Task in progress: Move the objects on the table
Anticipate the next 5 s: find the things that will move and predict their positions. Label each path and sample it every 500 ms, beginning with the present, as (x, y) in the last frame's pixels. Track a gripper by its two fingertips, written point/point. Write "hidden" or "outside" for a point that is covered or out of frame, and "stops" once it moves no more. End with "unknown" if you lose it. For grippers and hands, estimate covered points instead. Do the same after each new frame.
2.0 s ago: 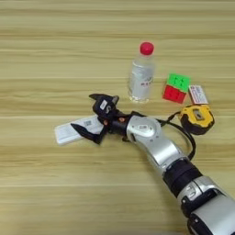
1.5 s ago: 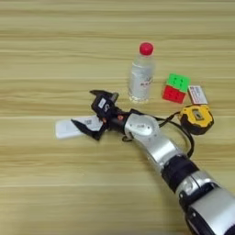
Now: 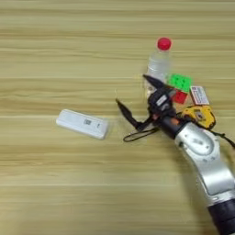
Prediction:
clear water bottle with red cap: (158, 69) (157, 69) (156, 69) (156, 69) (156, 69) (156, 70) (139, 72) (121, 76) (117, 77) stops
black two-finger gripper: (116, 99)/(143, 75) (143, 77)/(174, 63) (149, 67)/(180, 57) (142, 67)/(172, 58) (139, 69)/(169, 60) (141, 69)/(168, 62) (127, 71)/(152, 64) (110, 75)/(133, 68) (103, 80)/(129, 70) (103, 84)/(129, 71) (109, 98)/(135, 81)

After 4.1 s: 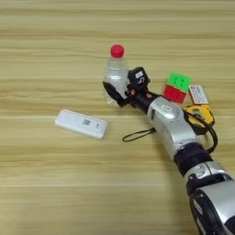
white remote control: (82, 124) (82, 124) (82, 124) (82, 124) (82, 124) (82, 124) (82, 124) (82, 124) (82, 124) (82, 121) (94, 112)
black two-finger gripper: (102, 82)/(129, 70) (103, 85)/(129, 71) (111, 102)/(136, 84) (107, 126)/(129, 103) (101, 135)/(119, 107) (92, 142)/(109, 113) (87, 143)/(103, 115) (84, 140)/(100, 114) (86, 136)/(98, 115) (88, 133)/(98, 116) (99, 126)/(110, 109)

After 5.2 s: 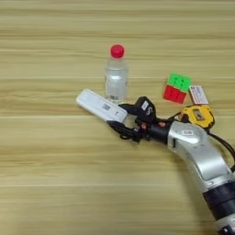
white remote control: (102, 107) (130, 113) (140, 111) (139, 103) (138, 96) stops
yellow and black tape measure: (197, 119) (197, 119) (197, 119) (198, 119) (198, 118) (198, 118) (198, 118) (200, 118) (201, 119) (204, 119) (205, 119)
black two-finger gripper: (106, 122)/(118, 105) (132, 127)/(146, 113) (141, 125)/(155, 112) (137, 116)/(153, 106) (133, 108)/(150, 99) (138, 96)/(166, 82) (169, 96)/(203, 87) (177, 100)/(211, 95) (177, 103)/(211, 99) (184, 106)/(218, 103) (186, 110)/(220, 107)

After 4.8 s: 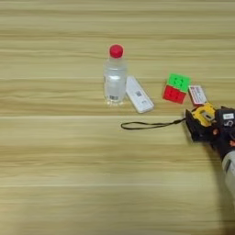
yellow and black tape measure: (205, 119) (204, 119) (204, 120) (200, 120) (167, 121) (136, 128) (126, 124) (118, 120) stops
black two-finger gripper: (186, 109)/(221, 106) (185, 110)/(219, 107) (184, 112)/(216, 108) (180, 113)/(211, 109) (147, 120)/(176, 111) (114, 129)/(143, 116) (105, 126)/(134, 112) (102, 120)/(133, 105) (127, 97)/(161, 88) (153, 74)/(189, 71) (161, 66)/(198, 67)

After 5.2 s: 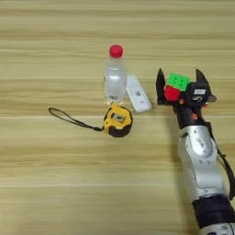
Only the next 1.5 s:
black two-finger gripper: (160, 68)/(197, 69) (162, 72)/(197, 74) (162, 73)/(196, 76) (159, 78)/(194, 80)

